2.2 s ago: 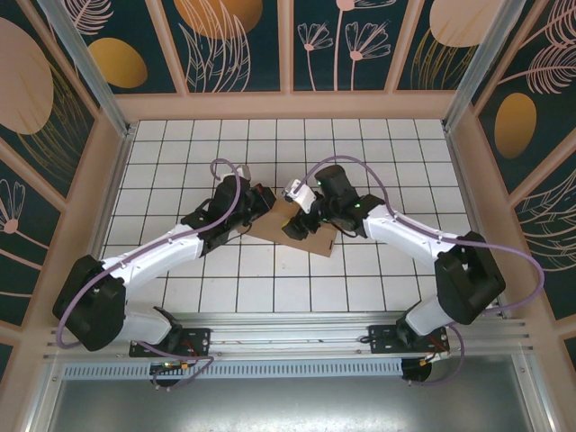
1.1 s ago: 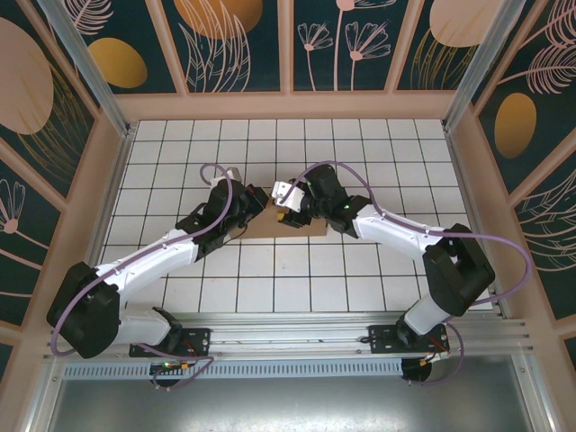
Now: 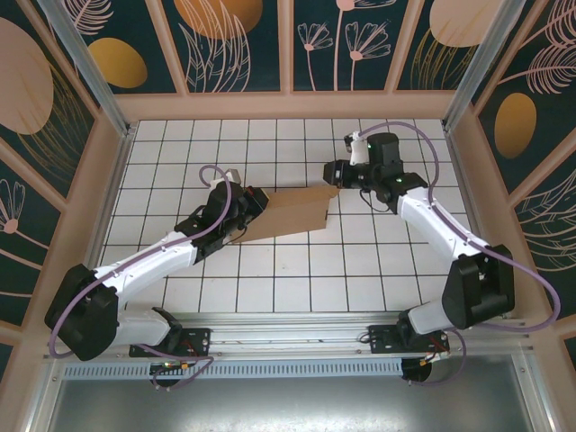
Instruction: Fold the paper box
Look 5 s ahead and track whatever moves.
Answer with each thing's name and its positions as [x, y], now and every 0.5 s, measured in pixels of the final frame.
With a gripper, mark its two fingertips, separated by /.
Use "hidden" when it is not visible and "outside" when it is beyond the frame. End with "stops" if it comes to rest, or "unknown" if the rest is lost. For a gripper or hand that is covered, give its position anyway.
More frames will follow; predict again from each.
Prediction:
robot's left gripper: [264, 196]/[265, 196] [265, 196]/[265, 195] [266, 195]/[266, 195] [266, 194]/[266, 194] [267, 194]/[267, 194] [267, 194]/[267, 194] [267, 193]/[267, 193] [268, 193]/[268, 193] [268, 193]/[268, 193] [268, 194]/[268, 193] [236, 202]/[237, 201]
robot's right gripper: [323, 171]/[329, 171] [322, 186]/[328, 187] [319, 186]/[328, 188] [321, 187]/[329, 190] [322, 189]/[331, 193] [326, 193]/[336, 197] [322, 197]/[331, 201] [327, 194]/[336, 197] [300, 188]/[301, 188] [300, 195]/[300, 195] [300, 193]/[300, 193]

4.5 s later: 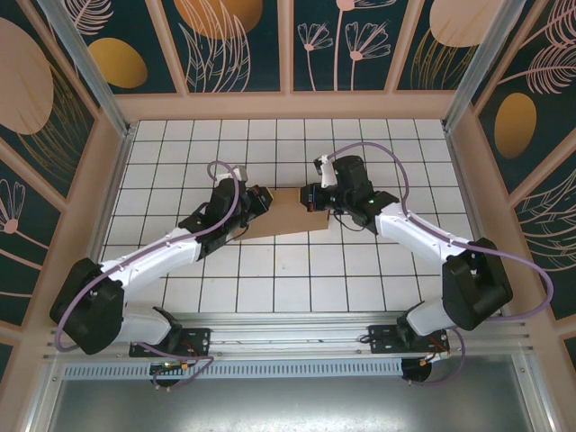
robot's left gripper: [268, 193]/[268, 193] [236, 202]/[238, 201] [217, 210]/[228, 204] [219, 211]/[229, 205] [221, 209]/[228, 203] [213, 206]/[224, 200] [212, 204]/[229, 198] [222, 202]/[235, 196] [224, 199]/[231, 195] [219, 203]/[233, 196] [211, 187]/[230, 180]
robot's right gripper: [300, 195]/[300, 195] [300, 193]/[300, 193] [299, 193]/[299, 193] [297, 193]/[298, 193] [297, 192]/[298, 192] [296, 191]/[297, 191] [295, 191]/[297, 191] [294, 191]/[295, 191] [294, 190]/[296, 190] [290, 190]/[297, 190] [295, 178]/[306, 178]

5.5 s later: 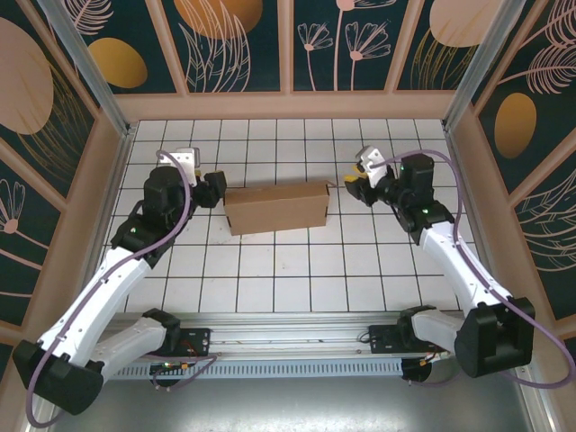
robot's left gripper: [200, 172]/[220, 173] [196, 174]/[215, 176] [196, 173]/[216, 175] [195, 168]/[217, 171] [196, 168]/[218, 171] [196, 168]/[217, 171] [196, 185]/[215, 192] [205, 197]/[220, 207] [217, 202]/[221, 206] [219, 194]/[224, 198] [216, 191]/[220, 194]
robot's right gripper: [344, 177]/[352, 169] [337, 192]/[342, 180] [333, 195]/[336, 186] [331, 191]/[333, 185] [331, 189]/[335, 180] [332, 184]/[332, 184] stops

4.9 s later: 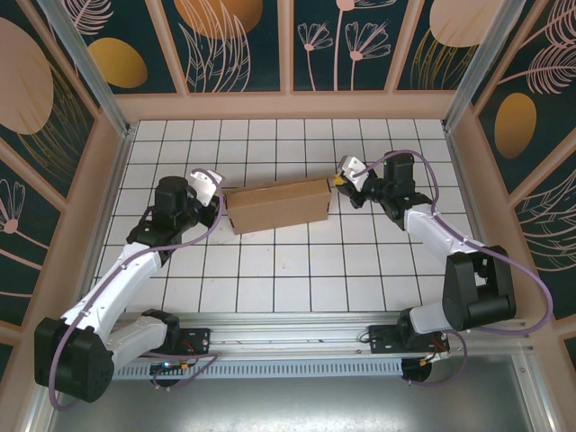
brown cardboard box: [277, 205] [276, 202] [276, 199] [275, 195] [275, 193] [275, 192] stops
robot's left gripper: [216, 191]/[221, 194] [214, 193]/[220, 195] [221, 189]/[222, 190] [223, 185]/[224, 185] [224, 186]/[224, 186] [224, 186]/[224, 186] [223, 183]/[223, 184] [223, 180]/[223, 180] [222, 176]/[222, 176] stops
robot's right gripper: [334, 180]/[334, 180] [334, 178]/[334, 178] [331, 176]/[332, 176] [329, 175]/[329, 174] [326, 168]/[326, 168] stops

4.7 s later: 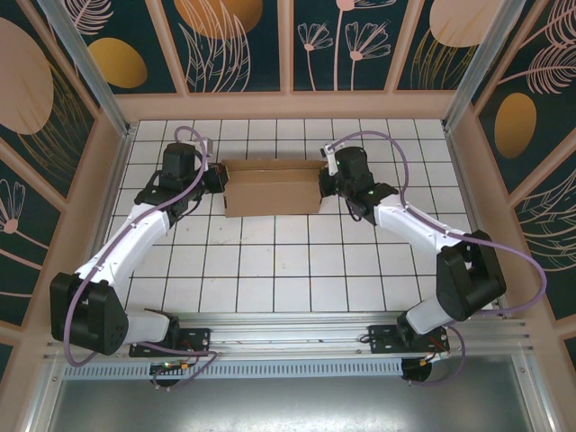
brown cardboard box: [272, 187] [273, 190] [273, 193] [272, 193] [270, 193] [269, 193] [268, 195] stops
robot's left gripper: [225, 172]/[225, 172] [222, 178]/[222, 178] [220, 186]/[221, 186] [220, 185]/[220, 185] [218, 181]/[218, 181] [216, 178]/[216, 178] [215, 187]/[215, 187] [215, 192]/[216, 192] stops

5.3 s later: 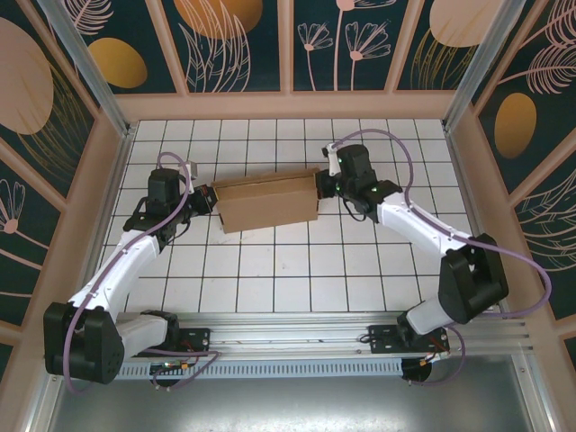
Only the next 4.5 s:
robot's left gripper: [213, 193]/[214, 193] [213, 195]/[213, 195] [212, 195]/[212, 195] [211, 199]/[211, 199] [213, 202]/[213, 202] [216, 203]/[216, 203] [218, 202]/[218, 202] [218, 202]/[218, 202] [212, 205]/[224, 205] [203, 204]/[223, 202]
robot's right gripper: [318, 178]/[319, 178] [319, 186]/[319, 186] [316, 184]/[316, 184] [318, 193]/[318, 193] [315, 196]/[320, 195] [337, 175]/[345, 175] [321, 165]/[329, 167] [314, 183]/[319, 184] stops

